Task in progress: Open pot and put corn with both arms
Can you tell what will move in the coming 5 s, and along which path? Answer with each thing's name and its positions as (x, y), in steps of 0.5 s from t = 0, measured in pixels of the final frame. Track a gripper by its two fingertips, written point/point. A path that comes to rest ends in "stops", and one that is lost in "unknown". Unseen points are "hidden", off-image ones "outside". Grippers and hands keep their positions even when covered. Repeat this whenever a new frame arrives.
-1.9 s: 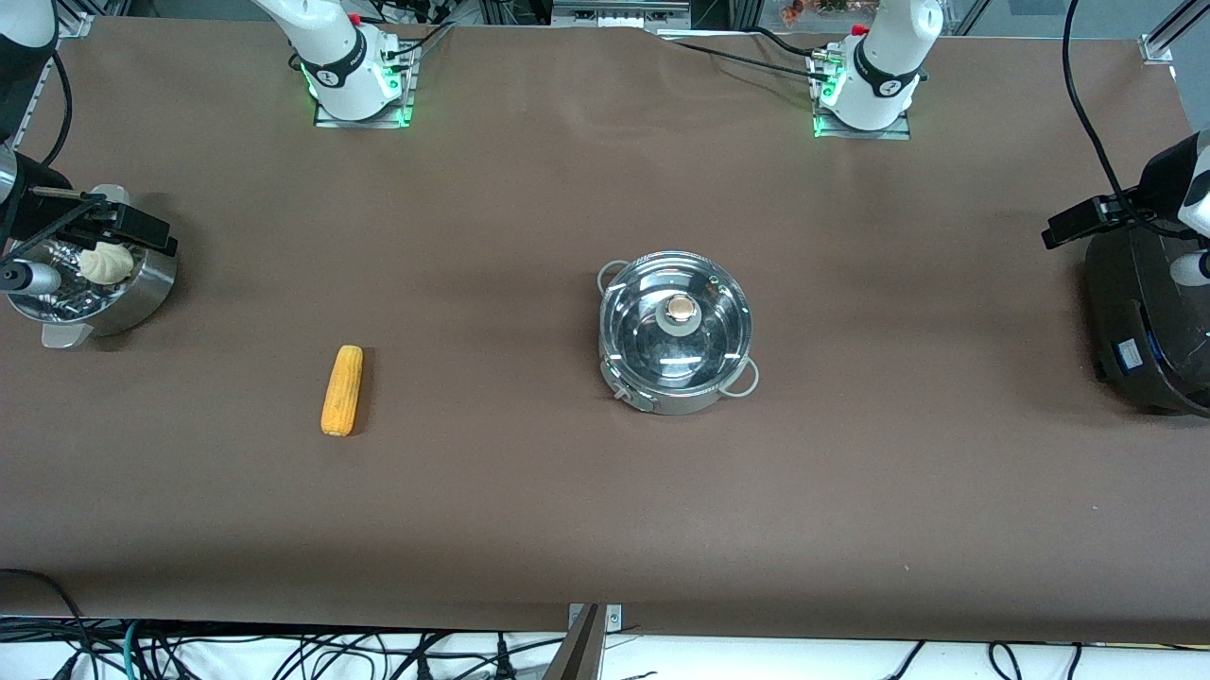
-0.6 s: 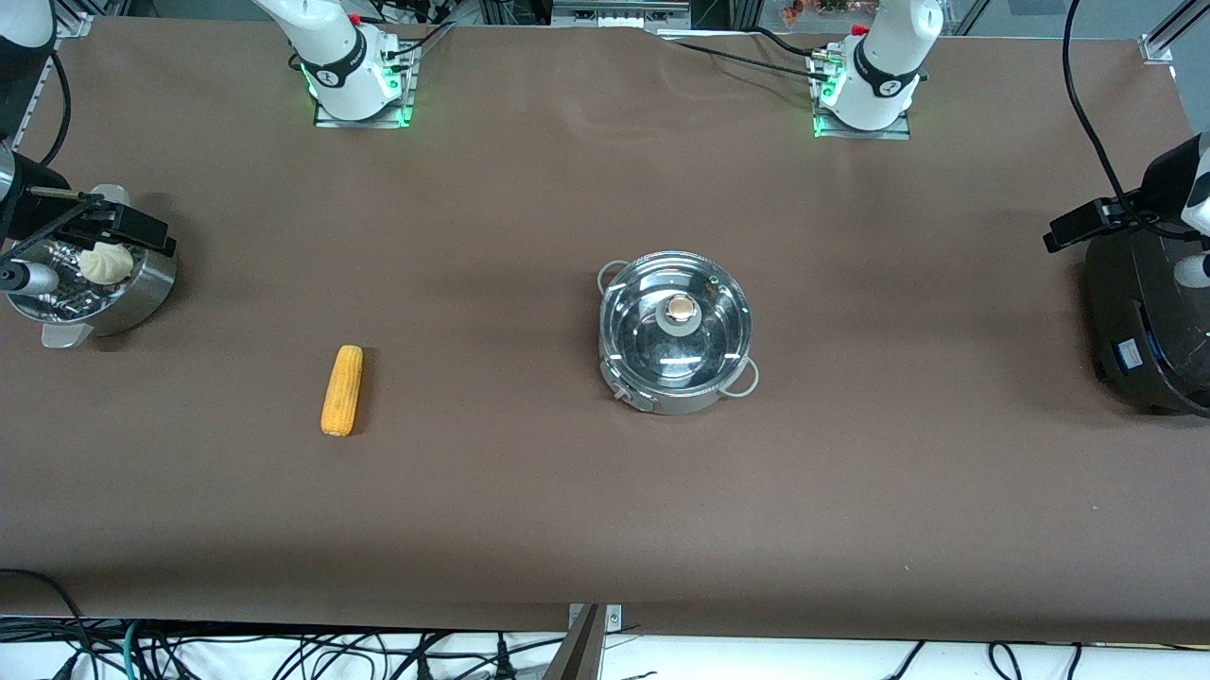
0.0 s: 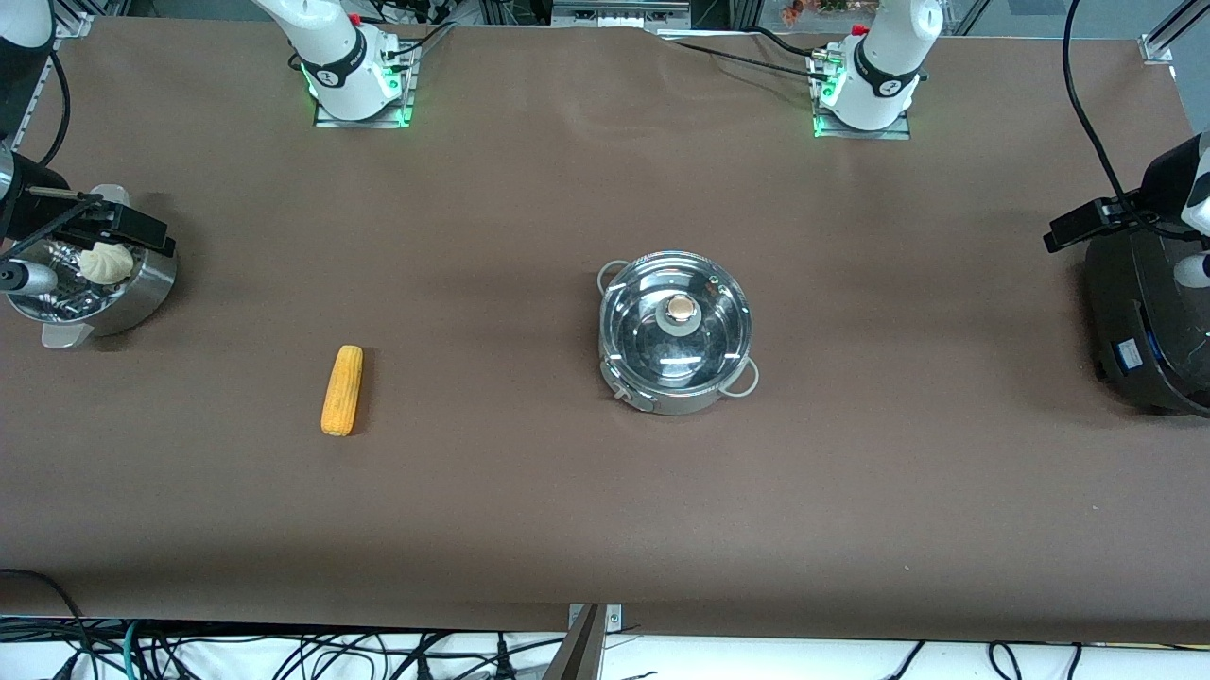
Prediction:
robot's left gripper: (1049, 243)/(1122, 226) (1049, 243)/(1122, 226) (1049, 243)/(1122, 226) (1034, 243)/(1107, 227) (954, 260)/(1024, 241) (799, 277)/(863, 255) (724, 280)/(785, 262) (672, 291)/(730, 276) (656, 293)/(715, 291) (650, 297)/(708, 299) (649, 302)/(703, 304)
robot's right gripper: (97, 243)/(169, 250) (106, 258)/(176, 265) (142, 303)/(208, 309) (221, 366)/(279, 370) (281, 370)/(335, 377) (303, 381)/(353, 387) (308, 380)/(357, 386) (312, 383)/(360, 388) (334, 386)/(357, 389) (334, 386)/(356, 389) (321, 383)/(339, 384)

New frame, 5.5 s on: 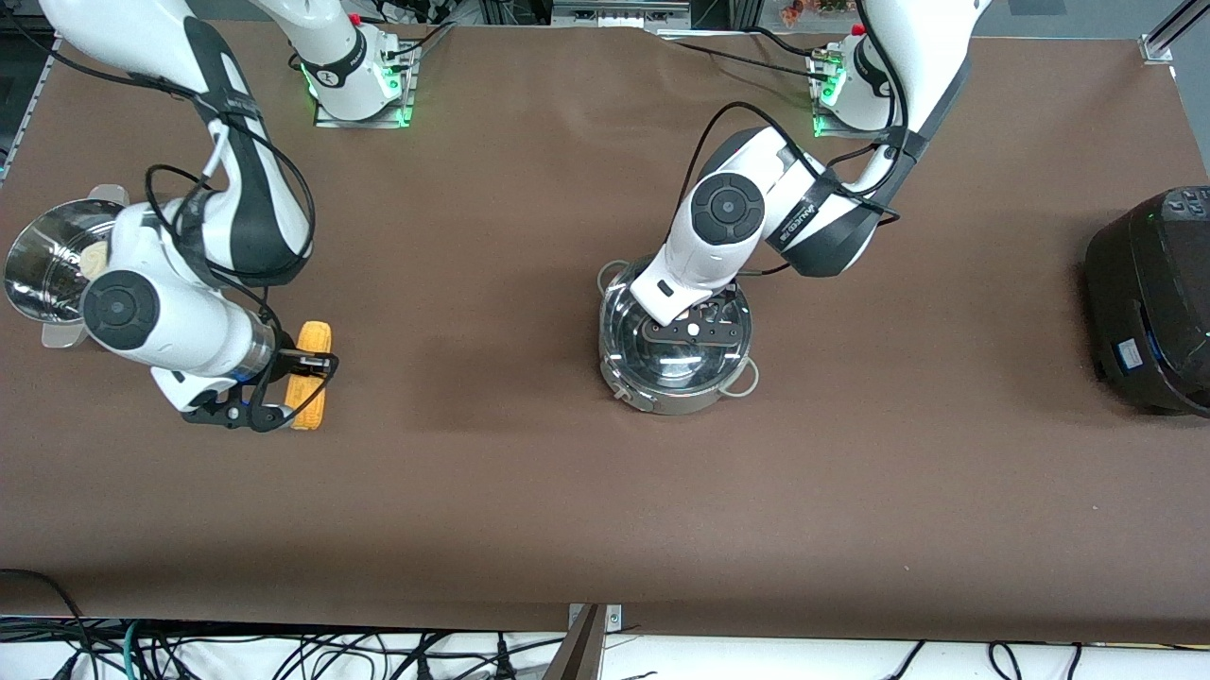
yellow corn cob: (308, 376) (287, 358) (278, 344) (285, 344) (305, 339) (325, 335) (345, 331) (405, 319) (525, 311) (601, 318) (630, 325)
glass pot lid with knob: (677, 321) (677, 321) (677, 321) (677, 321) (686, 321) (695, 321) (705, 321) (762, 324) (848, 338) (907, 349) (904, 348)
robot's left gripper: (656, 303)/(695, 305) (660, 305)/(694, 307) (649, 306)/(700, 310) (651, 309)/(698, 312) (662, 312)/(691, 314) (662, 311)/(691, 314) (692, 306)/(723, 307) (748, 313)/(781, 313) (841, 327)/(873, 331) (911, 339)/(941, 347) (921, 342)/(949, 351)
robot's right gripper: (304, 370)/(323, 372) (282, 352)/(303, 353) (274, 340)/(296, 341) (281, 339)/(303, 340) (285, 339)/(307, 339) (307, 334)/(329, 335) (338, 326)/(360, 327) (402, 311)/(423, 315) (515, 307)/(535, 312) (600, 315)/(620, 320) (648, 316)/(668, 319)

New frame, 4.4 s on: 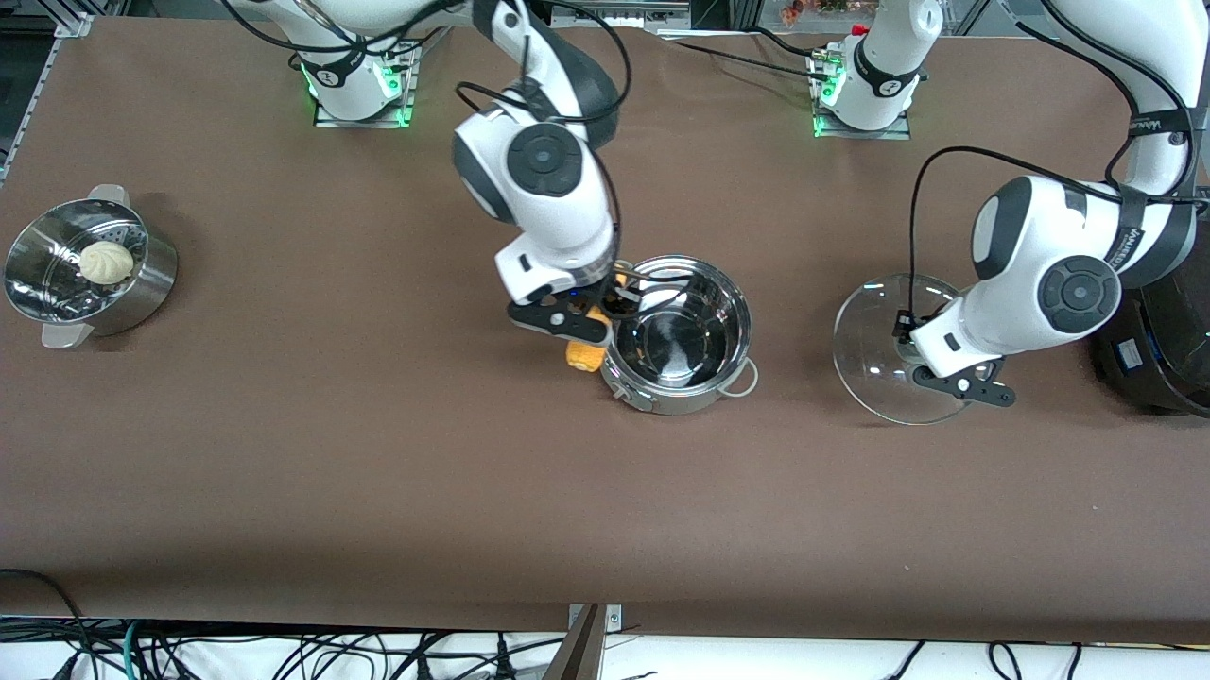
yellow corn cob: (597, 317) (627, 324) (656, 331) (674, 335) stops
robot's left gripper: (906, 337)/(936, 345) (923, 342)/(951, 351) (903, 337)/(929, 346) (898, 333)/(924, 341) (896, 327)/(939, 340) (948, 329)/(1004, 343) (996, 308)/(1060, 317) (1032, 261)/(1110, 260) (1025, 254)/(1104, 251) (1036, 265)/(1115, 261) (1044, 265)/(1123, 258)
robot's right gripper: (592, 313)/(611, 319) (645, 316)/(665, 319) (665, 330)/(684, 330) (663, 335)/(681, 335) (656, 338)/(685, 336) (644, 334)/(698, 331) (620, 310)/(680, 305) (475, 303)/(546, 300) (285, 296)/(362, 312) (119, 305)/(181, 328) (89, 266)/(143, 290)

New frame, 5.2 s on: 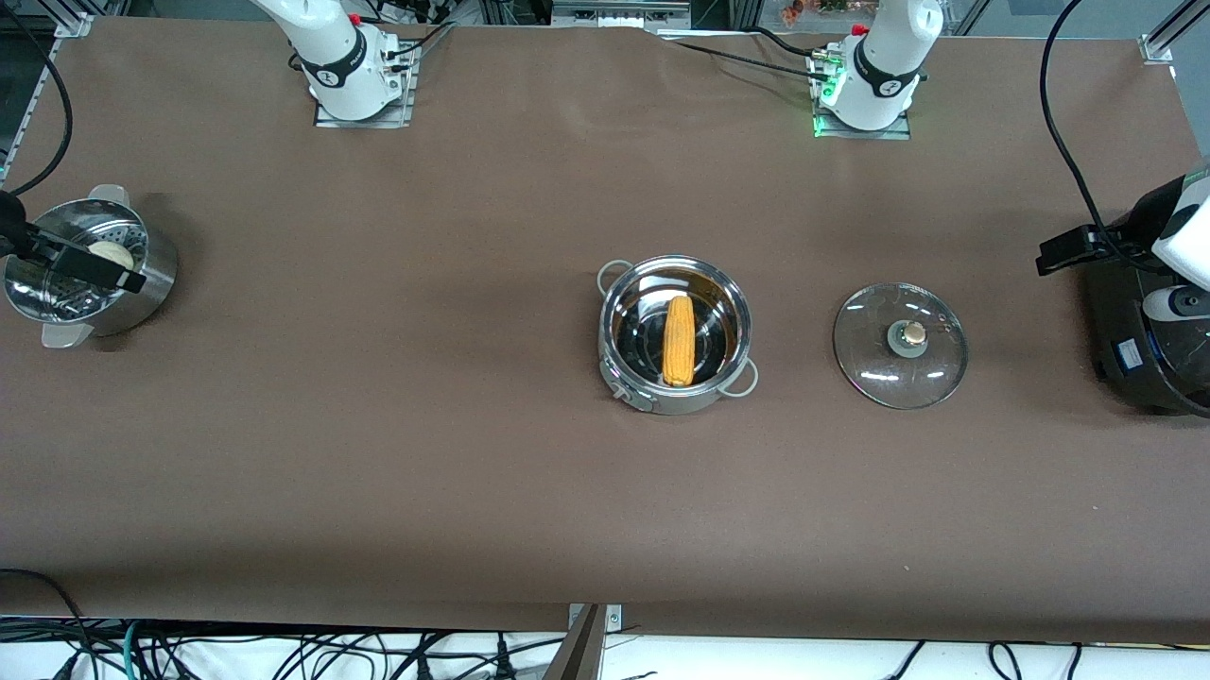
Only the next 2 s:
robot's right gripper: (87, 260)/(140, 284) (125, 248)/(188, 266) (135, 234)/(197, 252) (140, 244)/(203, 260) (127, 250)/(192, 262)

